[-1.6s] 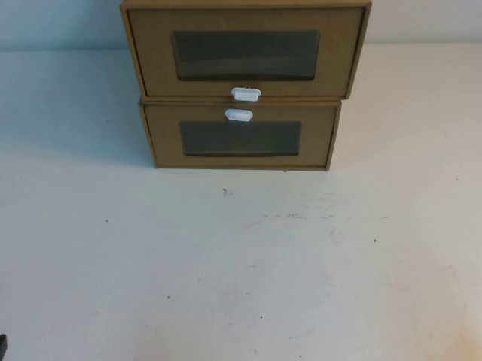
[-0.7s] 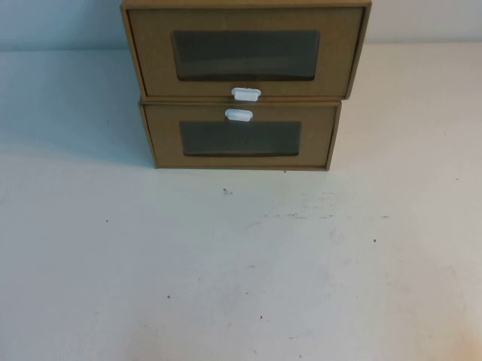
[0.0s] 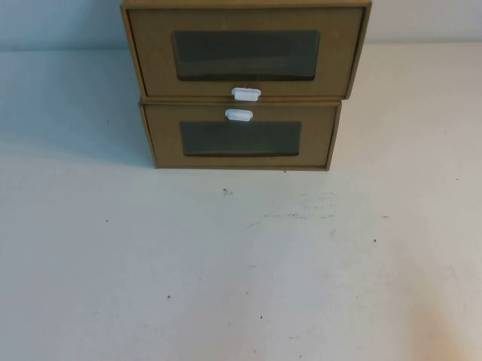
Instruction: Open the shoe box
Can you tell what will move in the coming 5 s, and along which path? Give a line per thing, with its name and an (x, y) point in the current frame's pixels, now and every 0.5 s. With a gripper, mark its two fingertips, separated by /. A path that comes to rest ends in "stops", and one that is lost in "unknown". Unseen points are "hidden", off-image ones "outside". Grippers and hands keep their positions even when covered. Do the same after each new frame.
left gripper: outside outside outside outside outside (48, 60)/(54, 78) (75, 31)/(78, 51) (114, 20)/(116, 34) (153, 9)/(154, 18) (185, 0)/(185, 4) (190, 0)/(190, 3)
right gripper: outside outside outside outside outside outside (353, 108)/(357, 120) (311, 97)/(311, 125) (269, 86)/(264, 130) (238, 82)/(230, 135) (256, 107)/(243, 143)

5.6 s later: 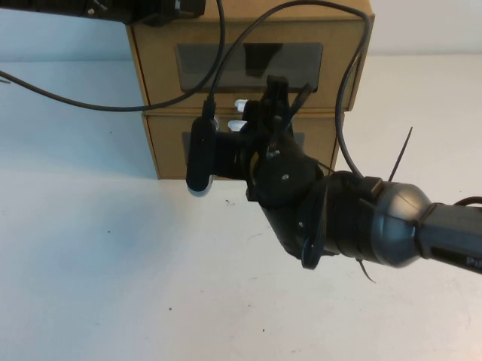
brown cardboard shoe box drawer: (249, 62) (249, 62) (249, 62) (249, 62) (249, 62) (252, 61) (255, 60) (256, 60) (256, 60) (256, 64) (257, 81)
left gripper: (204, 2)/(203, 14) (206, 3)/(204, 15) (207, 4)/(206, 16) (210, 6)/(209, 19) (214, 9)/(212, 24) (216, 12)/(215, 27) (219, 16)/(217, 31) (221, 10)/(219, 25) outside (219, 0)/(216, 3) (205, 0)/(198, 4)
right gripper: (254, 103)/(247, 132) (252, 103)/(246, 129) (250, 103)/(246, 126) (251, 99)/(247, 120) (252, 95)/(249, 112) (252, 93)/(249, 110) (252, 92)/(249, 107) (253, 92)/(250, 106) (253, 92)/(250, 106) (253, 102)/(250, 116) (253, 139)/(250, 153)

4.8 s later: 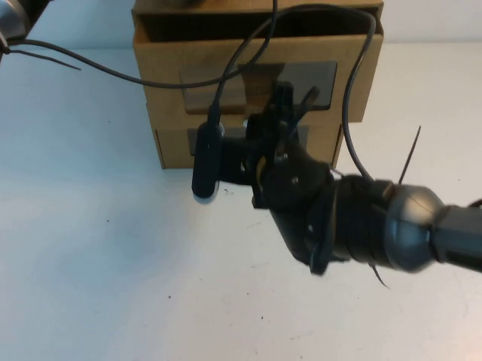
brown cardboard shoe box drawer: (257, 70) (258, 98) (259, 120) (257, 124) (248, 125) stops
left gripper: (206, 0)/(200, 4) (204, 0)/(196, 5) (202, 0)/(192, 5) (200, 0)/(190, 5) outside outside outside outside outside outside outside
right gripper: (253, 117)/(251, 130) (252, 172)/(249, 186) (251, 218)/(248, 232) (250, 223)/(247, 237) (236, 224)/(235, 240) (228, 184)/(220, 207) (294, 147)/(284, 166) outside outside outside outside

